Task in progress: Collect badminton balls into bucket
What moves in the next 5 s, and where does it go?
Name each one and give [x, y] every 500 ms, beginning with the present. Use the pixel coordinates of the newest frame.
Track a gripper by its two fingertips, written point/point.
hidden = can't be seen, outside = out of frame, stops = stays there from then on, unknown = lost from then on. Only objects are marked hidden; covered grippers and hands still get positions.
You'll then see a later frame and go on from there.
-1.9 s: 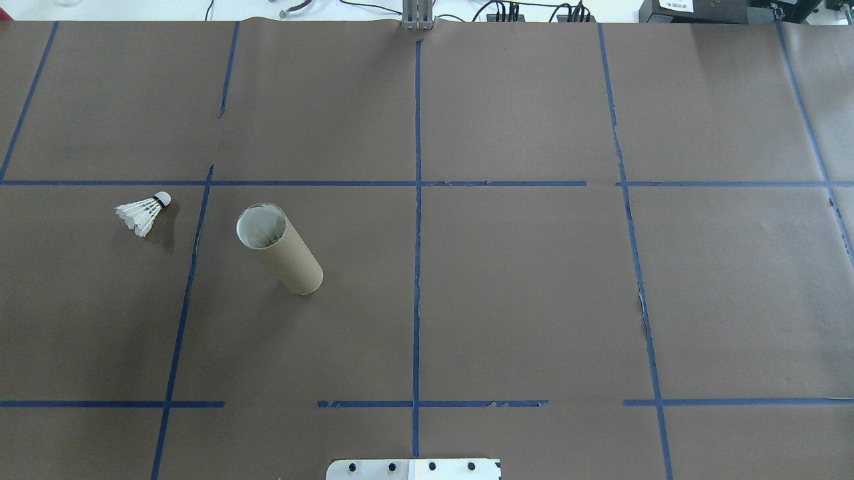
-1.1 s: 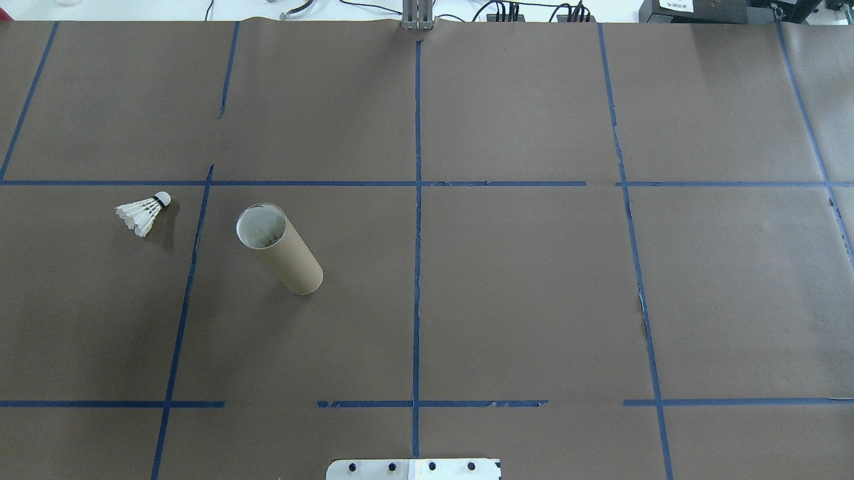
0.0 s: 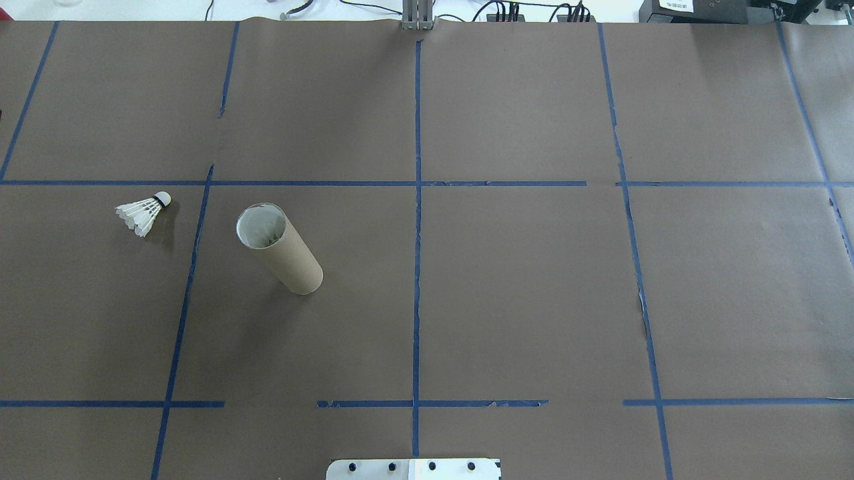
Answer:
white feather shuttlecock: [143, 213] [143, 213] [143, 213] [143, 213] [143, 213] [143, 213] [143, 213] [144, 213] [142, 214] [133, 225] [119, 203]
black two-finger gripper: outside outside [42, 156]/[2, 188] [72, 176]/[33, 208] [126, 195]/[93, 228] [141, 188]/[109, 221] [148, 189]/[116, 221] [147, 198]/[127, 219] [141, 209]/[139, 211] [132, 214]/[131, 218] [115, 192]/[112, 196]

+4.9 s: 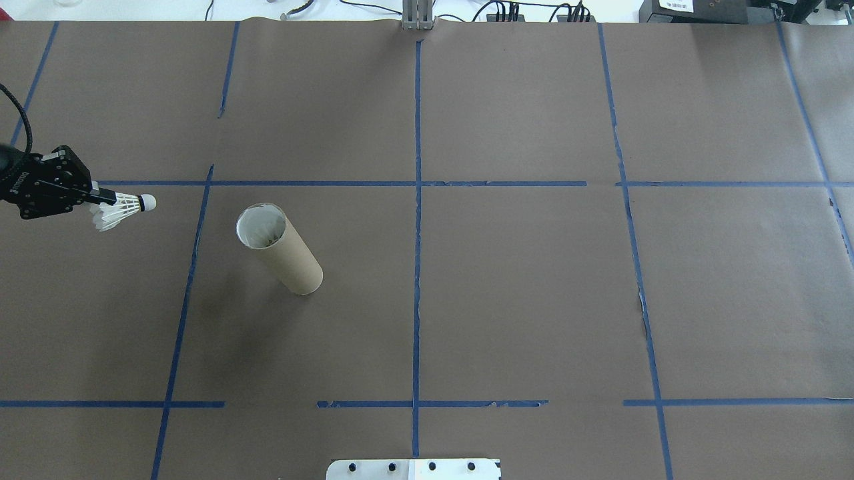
white feather shuttlecock: [120, 208] [110, 165] [87, 133] [63, 115] [62, 98] [79, 60] [106, 44] [154, 69] [205, 96] [236, 114] hidden
black two-finger gripper: [116, 197]/[113, 201] [103, 156]/[102, 161] [79, 126]/[78, 131] [54, 108]/[52, 114] [53, 94]/[52, 99] [76, 55]/[73, 60] [110, 38]/[107, 44] [167, 65]/[163, 69] [224, 96]/[219, 98] [260, 117]/[254, 116] [258, 136]/[253, 133]

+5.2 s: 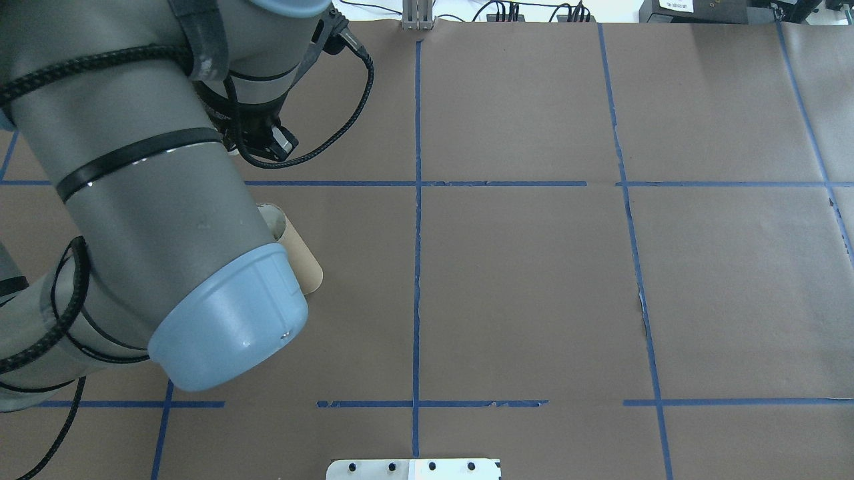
black two-finger gripper: [254, 144]/[248, 141] [269, 191]/[263, 187] [279, 210]/[273, 206] [288, 215]/[283, 211] [287, 218]/[282, 214] [282, 222]/[275, 217] [297, 233]/[263, 211] [301, 222]/[253, 193] [291, 181]/[234, 150] [231, 138]/[174, 107] [128, 117]/[72, 89]

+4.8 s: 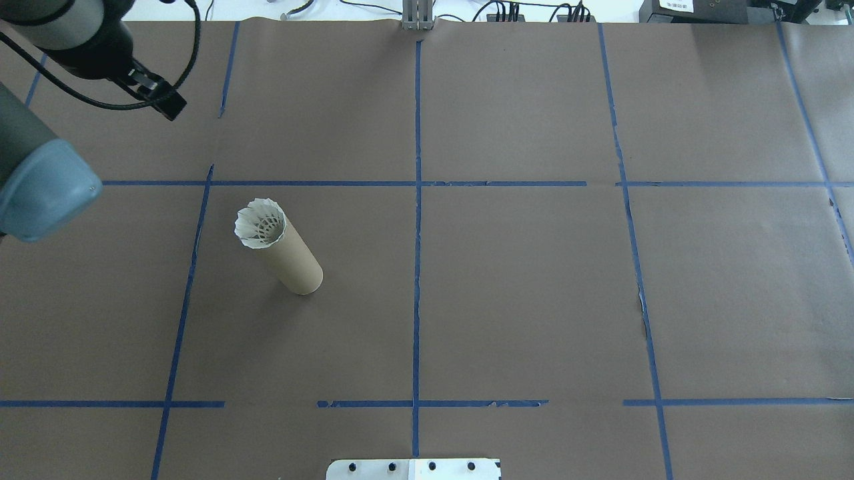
black two-finger gripper: [173, 117]/[117, 87] [77, 117]/[21, 91] outside outside outside outside outside outside outside outside outside

